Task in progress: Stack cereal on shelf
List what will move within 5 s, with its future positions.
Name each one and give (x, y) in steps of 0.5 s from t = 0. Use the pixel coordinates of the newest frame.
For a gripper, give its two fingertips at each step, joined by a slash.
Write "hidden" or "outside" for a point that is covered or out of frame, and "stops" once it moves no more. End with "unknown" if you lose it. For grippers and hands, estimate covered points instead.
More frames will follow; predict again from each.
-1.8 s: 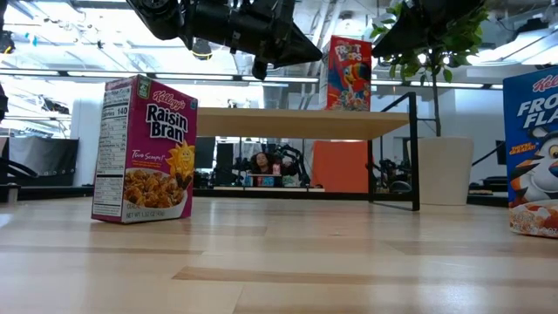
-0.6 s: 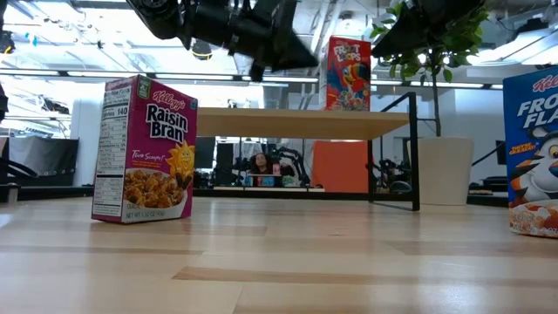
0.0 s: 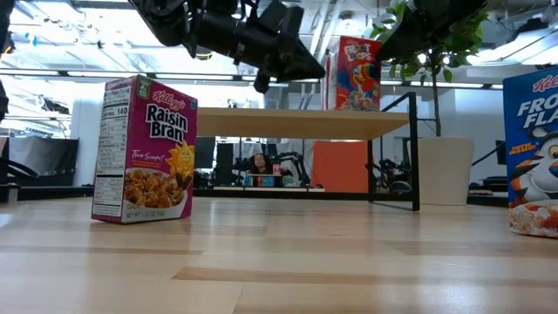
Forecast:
purple Raisin Bran box: (145, 149) (145, 149) (145, 149) (145, 149) (145, 149) (142, 149) (136, 147) (119, 140) (225, 21) (248, 45) (271, 69)
robot's left gripper: (324, 71)/(324, 71) (319, 79)/(319, 79) (226, 18)/(222, 12) (157, 56)/(129, 19) (134, 103)/(128, 65) (156, 122)/(167, 94) (145, 135)/(156, 112) (136, 124)/(141, 114) (225, 7)/outside (255, 15)/(254, 10) (279, 61)/(277, 58)
robot's right gripper: (375, 59)/(376, 60) (380, 64)/(381, 64) (414, 64)/(413, 68) (412, 64)/(410, 74) (409, 67)/(408, 76) (410, 68)/(408, 76) (411, 71)/(410, 77) stops

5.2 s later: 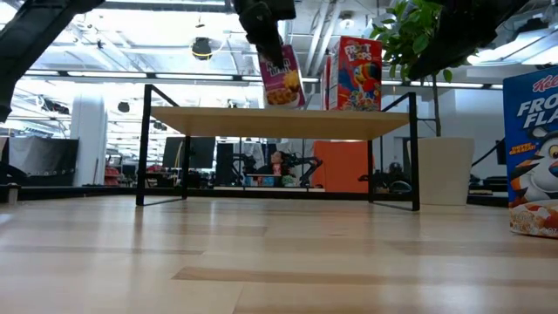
purple Raisin Bran box: (281, 78) (278, 88) stops
blue Frosted Flakes box: (549, 152) (549, 152) (549, 152) (549, 152) (549, 152) (549, 152) (549, 152) (549, 152) (549, 152) (444, 187) (430, 187)
robot's left gripper: (284, 69)/(282, 66) (280, 78)/(278, 73) (284, 89)/(282, 84) (292, 87)/(291, 80) (295, 73)/(294, 69) (289, 1)/outside outside outside outside outside outside
robot's right gripper: (410, 74)/(409, 79) (410, 75)/(410, 79) (411, 76)/(411, 80) (412, 76)/(411, 81) (412, 81)/(412, 85) (423, 34)/(415, 49) outside outside outside (505, 142)/(498, 145) outside

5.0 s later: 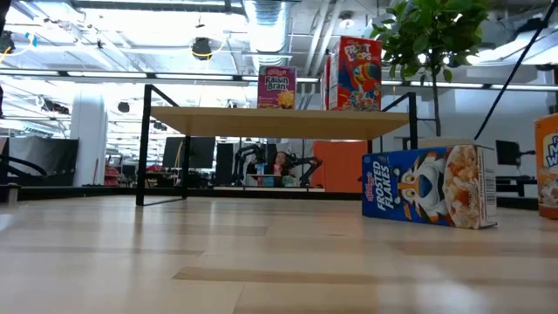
purple Raisin Bran box: hidden hidden hidden hidden hidden (491, 115) (379, 128) (326, 133) (295, 136) (289, 136) (289, 136)
robot's right gripper: outside outside (507, 29)/(505, 30) outside outside outside (477, 148)/(469, 146) (366, 96)/(360, 94) outside outside outside

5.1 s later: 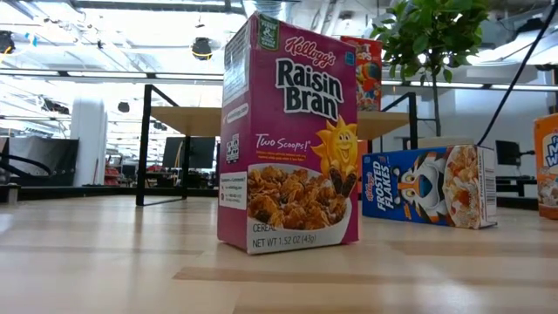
purple Raisin Bran box: (289, 136) (289, 136) (285, 137) (282, 140) (282, 140) (282, 139) (282, 139) (282, 140) (284, 141) (274, 72) (267, 9)
robot's left gripper: outside outside outside outside (249, 38)/(238, 1) (267, 34)/outside (258, 77)/(256, 31) (256, 86)/(256, 50) (257, 82)/(257, 60) (257, 25)/(252, 2) outside
robot's right gripper: outside (354, 12)/(346, 34) (279, 37)/(276, 53) (257, 67)/(255, 75) (273, 72)/(270, 79) (276, 70)/(273, 78) (277, 71)/(274, 79) (275, 69)/(272, 77) (299, 32)/(294, 44) outside outside

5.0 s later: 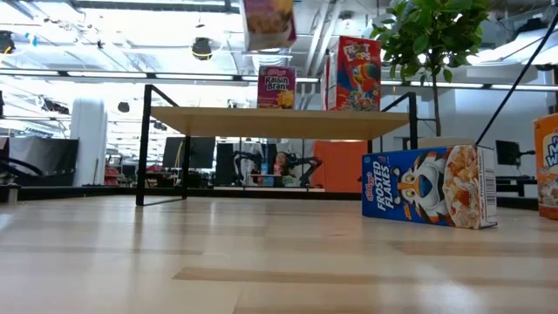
purple Raisin Bran box: (267, 9) (263, 64) (275, 81) stops
robot's left gripper: outside (252, 39)/(250, 31) (265, 61)/(263, 56) (269, 64)/(267, 59) (266, 65)/(263, 60) (265, 65)/(261, 60) (263, 68)/(258, 61) (242, 46)/(237, 38) (173, 25)/outside (64, 34)/outside outside
robot's right gripper: outside outside outside outside outside outside outside outside (434, 18)/(432, 22) (435, 33)/(432, 37) (418, 67)/(416, 68)

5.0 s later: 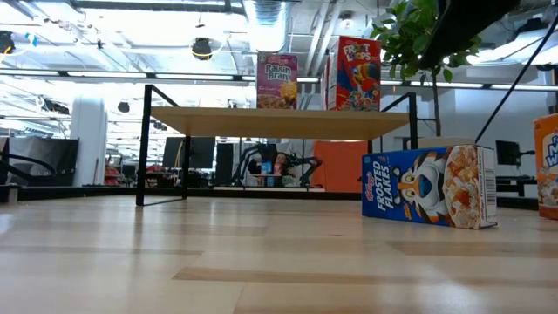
purple Raisin Bran box: hidden hidden hidden hidden hidden hidden (7, 92) (180, 71) (235, 42) (246, 64) (253, 60)
robot's left gripper: outside outside outside outside outside outside outside (196, 40)/(195, 30) (234, 15)/(231, 7) (249, 44)/(245, 39) (259, 35)/(255, 30)
robot's right gripper: (418, 67)/(416, 68) (411, 71)/(409, 71) (417, 82)/(414, 81) (421, 89)/(417, 87) (423, 90)/(419, 89) (422, 89)/(418, 88) (420, 88)/(417, 88) (417, 86)/(415, 86) stops

